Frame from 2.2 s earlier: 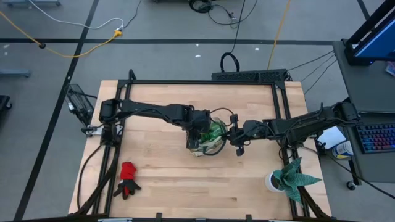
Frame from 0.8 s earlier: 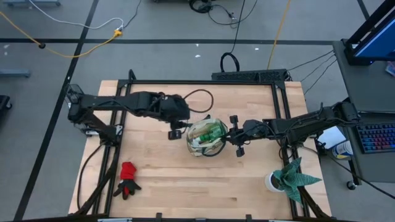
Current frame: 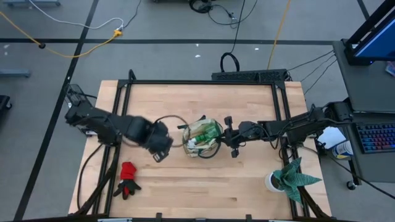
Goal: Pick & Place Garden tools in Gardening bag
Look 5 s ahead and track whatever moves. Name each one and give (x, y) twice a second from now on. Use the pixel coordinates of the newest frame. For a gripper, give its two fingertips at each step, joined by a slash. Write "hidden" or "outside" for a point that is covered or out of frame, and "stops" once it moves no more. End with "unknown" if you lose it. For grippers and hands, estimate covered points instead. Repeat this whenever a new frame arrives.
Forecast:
red and black glove: (128, 180) (128, 180) (128, 180) (128, 180) (128, 181) (128, 179) (139, 177) (156, 163) (163, 152) (167, 144) (168, 140)
robot's left gripper: (152, 140)/(155, 145) (131, 169)/(135, 172) (128, 171)/(133, 174) (120, 169)/(128, 175) (123, 173)/(130, 179) (132, 173)/(133, 174) (141, 171)/(142, 171) (155, 157)/(156, 158) (160, 150)/(160, 151) (163, 143)/(164, 144) (165, 143)/(165, 144)
robot's right gripper: (214, 139)/(214, 139) (213, 135)/(213, 135) (212, 132)/(212, 131) (212, 131)/(212, 131) (212, 131)/(212, 131) (212, 131)/(212, 131) (212, 131)/(212, 131) (212, 131)/(212, 131) (212, 132)/(212, 130) (215, 134)/(214, 128) (215, 141)/(214, 134)

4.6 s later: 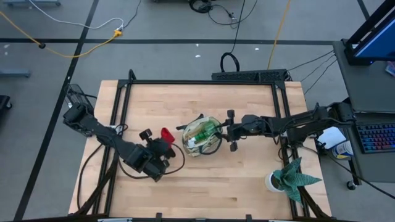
red and black glove: (167, 142) (168, 139) (169, 135) (171, 131) (175, 125) (179, 126) (182, 126) (188, 126) (194, 126) stops
robot's left gripper: (164, 142)/(164, 143) (166, 142)/(166, 143) (167, 139)/(168, 140) (167, 132)/(168, 133) (173, 125)/(174, 126) (186, 129)/(187, 130) (179, 125)/(180, 126) (186, 128)/(186, 129) (193, 126)/(194, 127) (194, 128)/(194, 130) (193, 124)/(193, 132)
robot's right gripper: (214, 134)/(214, 128) (214, 141)/(213, 135) (211, 137)/(210, 130) (205, 135)/(205, 128) (199, 129)/(199, 123) (196, 132)/(197, 123) (196, 133)/(197, 122) (196, 132)/(197, 121) (197, 127)/(198, 117) (197, 128)/(197, 127) (199, 124)/(199, 123)

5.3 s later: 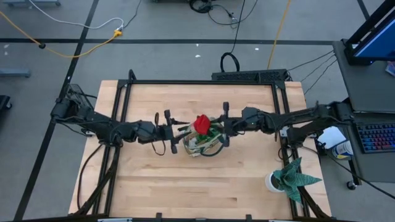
red and black glove: (202, 126) (203, 133) (199, 134) (199, 135) (199, 135) (198, 135) (198, 135) (198, 133) (197, 130) stops
robot's left gripper: (190, 123)/(192, 132) (188, 134)/(188, 142) (188, 142)/(188, 150) (189, 143)/(188, 149) (189, 144)/(188, 148) (192, 140)/(190, 147) (192, 143)/(192, 143) (192, 140)/(192, 140) (190, 137)/(190, 137) stops
robot's right gripper: (205, 124)/(205, 123) (208, 132)/(208, 131) (203, 134)/(203, 133) (203, 132)/(202, 131) (203, 133)/(203, 132) (203, 130)/(203, 130) (204, 135)/(203, 134) (200, 132)/(199, 130) (206, 132)/(205, 125) (200, 132)/(199, 127) (192, 130)/(192, 130)

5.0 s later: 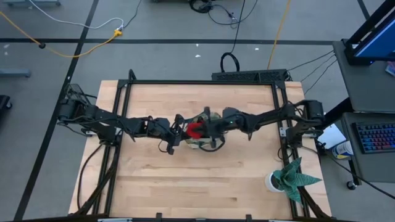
red and black glove: (196, 128) (196, 128) (197, 126) (198, 125) (199, 124) (200, 123) (201, 123) (201, 123) (202, 123) (202, 123) (205, 123)
beige and green gardening bag: (204, 129) (204, 128) (205, 127) (206, 127) (206, 126) (207, 125) (208, 124) (209, 124) (210, 124) (211, 123) (214, 122)
green spray bottle: (206, 129) (206, 128) (207, 127) (209, 127) (209, 126) (210, 126) (211, 125) (212, 125) (213, 125) (214, 125) (218, 123)
robot's left gripper: (192, 136)/(191, 137) (191, 135)/(191, 135) (190, 134)/(190, 134) (191, 128)/(191, 129) (191, 126)/(191, 126) (190, 125)/(190, 125) (191, 125)/(191, 125) (190, 124)/(190, 124) (193, 120)/(193, 120) stops
robot's right gripper: (192, 130)/(192, 130) (194, 129)/(194, 129) (198, 132)/(198, 132) (198, 135)/(198, 135) (195, 133)/(195, 131) (199, 131)/(198, 128) (195, 125)/(194, 120) (198, 128)/(198, 125) (201, 130)/(200, 128) (199, 129)/(198, 124) (200, 127)/(199, 119)

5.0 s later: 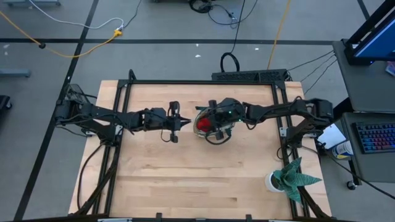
robot's left gripper: (191, 120)/(191, 121) (190, 120)/(190, 121) (190, 121)/(190, 122) (190, 121)/(190, 126) (193, 130)/(192, 138) (188, 122)/(189, 130) (173, 115)/(174, 119) (156, 104)/(156, 104) (144, 101)/(144, 101) (141, 109)/(141, 109) (143, 110)/(143, 111)
robot's right gripper: (200, 127)/(199, 119) (201, 126)/(199, 119) (201, 126)/(199, 119) (200, 126)/(199, 118) (202, 123)/(201, 115) (210, 119)/(210, 111) (215, 118)/(215, 111) (220, 116)/(220, 115) (228, 118)/(228, 117) (240, 123)/(240, 123) (244, 120)/(244, 120)

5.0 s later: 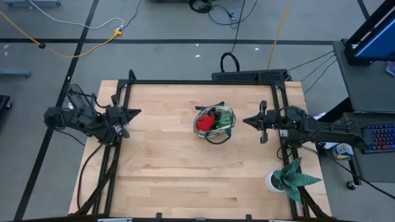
robot's left gripper: (143, 110)/(143, 111) (143, 112)/(143, 113) (149, 121)/(149, 121) (153, 128)/(153, 128) (153, 132)/(153, 132) stops

